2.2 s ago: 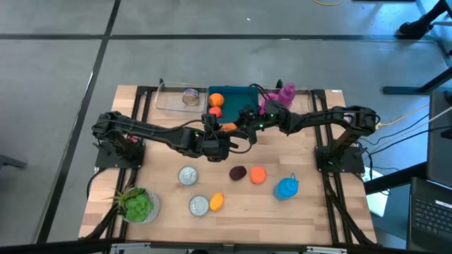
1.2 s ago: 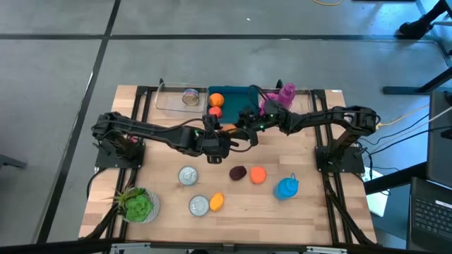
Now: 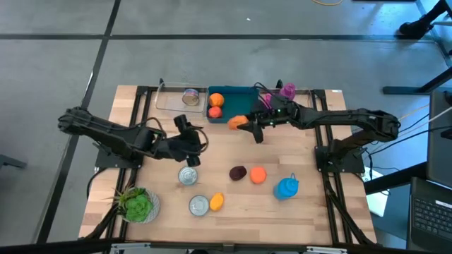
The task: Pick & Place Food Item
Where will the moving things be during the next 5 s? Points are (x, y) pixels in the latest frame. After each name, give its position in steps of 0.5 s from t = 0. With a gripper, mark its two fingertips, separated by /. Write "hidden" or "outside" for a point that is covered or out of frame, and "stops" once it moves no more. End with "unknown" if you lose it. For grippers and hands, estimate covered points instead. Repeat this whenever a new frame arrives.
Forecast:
orange carrot: (238, 122) (240, 111) (240, 102) (235, 99) (231, 97) (229, 103) (228, 107) (228, 109) (227, 112) stops
robot's right gripper: (237, 127)/(238, 120) (241, 121)/(243, 115) (237, 104)/(241, 98) (231, 99)/(234, 93) (230, 101)/(232, 95) (228, 109)/(231, 102) (228, 111)/(230, 105) (227, 117)/(229, 111) stops

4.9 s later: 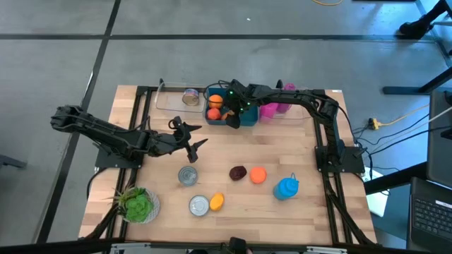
robot's right gripper: (226, 120)/(229, 110) (225, 119)/(227, 108) (216, 106)/(219, 96) (231, 128)/(232, 118) (248, 146)/(248, 135) (246, 142)/(248, 132) (251, 144)/(252, 133) (279, 158)/(278, 145) (299, 184)/(291, 171) (298, 192)/(290, 177) (295, 191)/(289, 176)

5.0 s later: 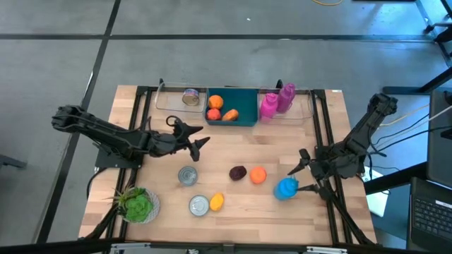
blue bottle: (286, 188) (286, 188) (286, 188) (285, 188) (285, 188) (285, 187) (285, 179) (284, 165) (281, 148) (286, 132) (292, 116)
robot's left gripper: (204, 128)/(210, 137) (204, 128)/(210, 137) (204, 128)/(210, 137) (204, 128)/(210, 137) (204, 128)/(210, 137) (204, 128)/(210, 137) (205, 130)/(211, 140) (205, 130)/(211, 140) (206, 132)/(211, 142) (207, 134)/(211, 145) (207, 136)/(212, 147)
robot's right gripper: (295, 191)/(289, 176) (293, 190)/(287, 176) (291, 188)/(288, 178) (290, 185)/(289, 181) (290, 184)/(289, 181) (291, 185)/(290, 182) (294, 177)/(293, 174) (290, 162)/(290, 158) (286, 143)/(286, 140) (287, 124)/(288, 121) (294, 107)/(296, 105)

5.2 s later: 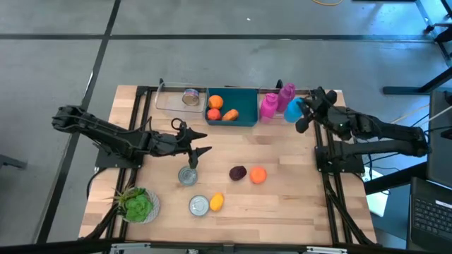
blue bottle: (295, 109) (300, 102) (300, 101) (297, 105) (296, 108) (296, 108) (296, 108) (295, 108) (293, 110) (286, 114) (286, 114)
pink bottle: (268, 107) (268, 107) (268, 107) (268, 107) (268, 107) (268, 107) (268, 107) (268, 107) (268, 105) (268, 97) (268, 99)
robot's right gripper: (297, 102)/(300, 100) (303, 93)/(305, 91) (301, 90)/(303, 88) (297, 96)/(299, 95) (296, 97)/(298, 95) (295, 97)/(298, 95) (292, 100)/(300, 95) stops

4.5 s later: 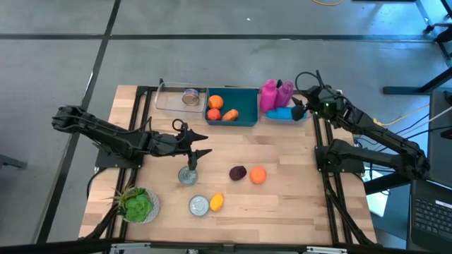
robot's right gripper: (292, 98)/(301, 91) (291, 98)/(300, 92) (291, 98)/(300, 92) (291, 100)/(297, 95) (286, 106)/(288, 104) (278, 116)/(279, 113) (276, 119)/(279, 113) (271, 118)/(273, 112) (271, 114)/(273, 108) (273, 112)/(275, 106) (275, 116)/(275, 110)

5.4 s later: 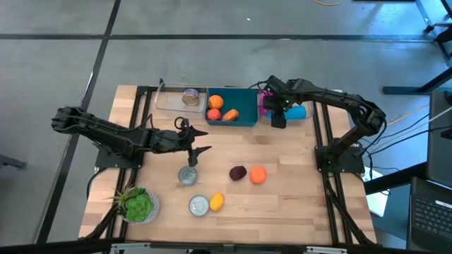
robot's right gripper: (272, 120)/(273, 112) (276, 118)/(277, 107) (277, 113)/(279, 103) (278, 116)/(280, 106) (277, 118)/(279, 107) (275, 117)/(276, 106) (276, 117)/(277, 107) (275, 120)/(276, 109) (275, 119)/(276, 109) (275, 119)/(276, 109) (277, 112)/(280, 101)

